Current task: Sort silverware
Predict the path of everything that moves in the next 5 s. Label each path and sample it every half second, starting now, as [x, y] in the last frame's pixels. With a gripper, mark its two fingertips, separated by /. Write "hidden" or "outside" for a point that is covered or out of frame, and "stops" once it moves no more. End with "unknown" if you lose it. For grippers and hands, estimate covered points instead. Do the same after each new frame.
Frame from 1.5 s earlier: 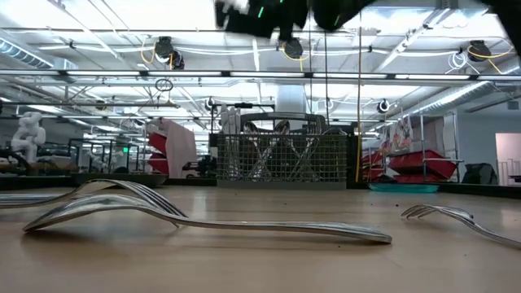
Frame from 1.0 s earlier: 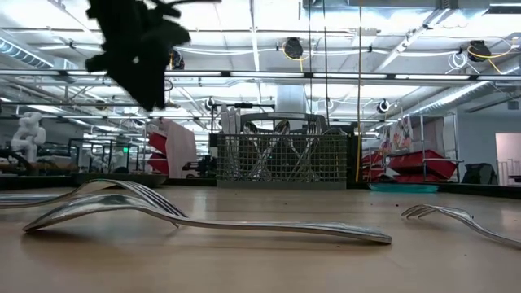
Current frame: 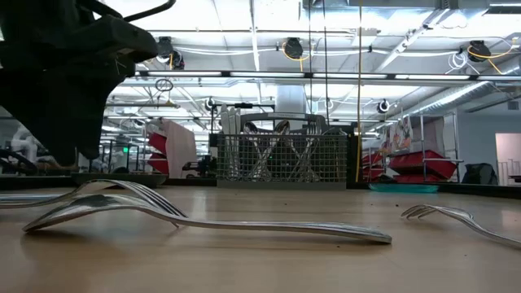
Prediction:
silver table knife: [37, 198] [57, 191] [77, 184] [98, 177] [162, 110] [227, 43] [231, 70] [234, 105] [236, 117] [235, 128] [237, 130]
robot's left gripper: [73, 166]/[95, 161] [66, 202]/[88, 201] [65, 238]/[71, 240] [116, 187]/[120, 187] [188, 77]/[191, 75] [239, 41]/[242, 41] [229, 64]/[231, 63] [239, 93]/[240, 92] [239, 108]/[240, 107] [240, 127]/[242, 126] [240, 132]/[242, 131]

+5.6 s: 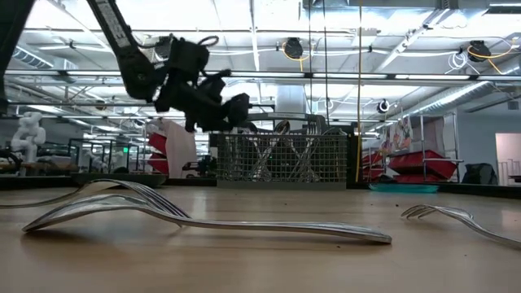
robot's left gripper: [235, 126]/[248, 123] [215, 72]/[227, 68] [181, 60]/[186, 50] [105, 19]/outside outside outside outside outside outside [67, 79]/[66, 78] outside

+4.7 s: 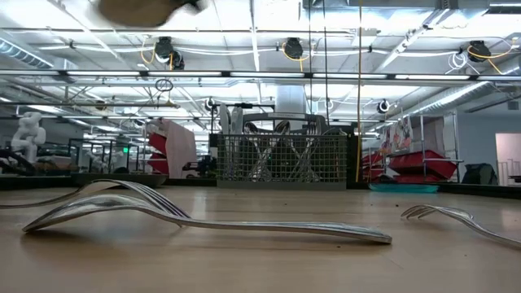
silver spoon: [142, 5] hidden hidden hidden hidden hidden hidden hidden hidden hidden [414, 7]
robot's left gripper: [196, 8]/[196, 6] outside outside outside outside outside outside outside [288, 6]/outside outside outside
robot's right gripper: outside outside outside outside outside outside outside outside outside outside [403, 18]/[403, 18]

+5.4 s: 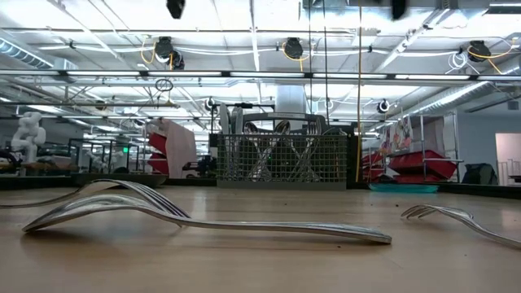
silver spoon: hidden [295, 29] [284, 58] [270, 93] [262, 117] [262, 122] [262, 128] [265, 137] [267, 146] stops
robot's left gripper: outside outside [206, 12]/[202, 3] [208, 14]/[204, 6] [208, 15]/[204, 6] [207, 22]/[203, 14] [206, 32]/[203, 25] [206, 33]/[203, 25] [206, 41]/[204, 34] [199, 61]/[197, 52] [155, 81]/[147, 66]
robot's right gripper: outside [301, 15]/[301, 15] [246, 71]/[246, 71] [259, 92]/[259, 92] [262, 111]/[262, 111] [264, 117]/[264, 117] [258, 129]/[258, 129] [257, 133]/[259, 134] [248, 116]/[262, 121] [273, 57]/[286, 59] [304, 32]/[315, 33]

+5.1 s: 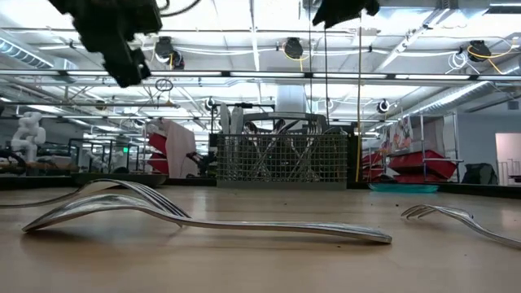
silver fork: [81, 196] [81, 196] [81, 196] [81, 196] [157, 137] [238, 65] [268, 23] [306, 59] [307, 99] [309, 125] [311, 131]
robot's left gripper: [140, 83]/[131, 67] [108, 111]/[87, 95] [92, 160]/[60, 143] [96, 233]/[67, 230] [167, 205]/[166, 205] [268, 42]/[269, 40] [271, 15]/[272, 14] [309, 50]/[311, 50] [308, 87]/[309, 87] [308, 105]/[309, 105] [307, 108]/[321, 108]
robot's right gripper: [312, 25]/[323, 28] [327, 11]/[337, 17] [333, 7]/[340, 14] [336, 10]/[343, 17] outside/[344, 1] outside outside outside outside outside outside

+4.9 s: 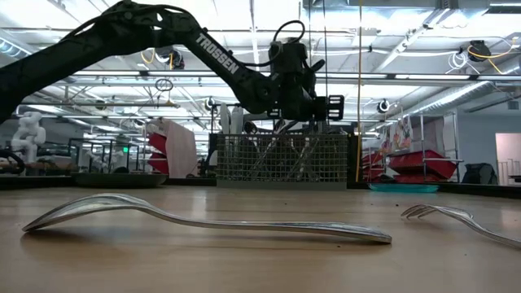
silver fork: [311, 130] [310, 136] [309, 142] [308, 147] stops
large silver spoon: [207, 220] [207, 220] [207, 220] [207, 220] [207, 220] [207, 220] [199, 219] [186, 217] [173, 216] [158, 146] [197, 85]
robot's left gripper: [307, 108]/[319, 108] [306, 88]/[323, 90] [297, 25]/[309, 20] outside [212, 46]/[180, 10] [221, 80]/[162, 28] [212, 231]/[153, 235] [168, 287]/[158, 291] [142, 242]/[139, 242] [151, 149]/[150, 149] [188, 91]/[188, 91]

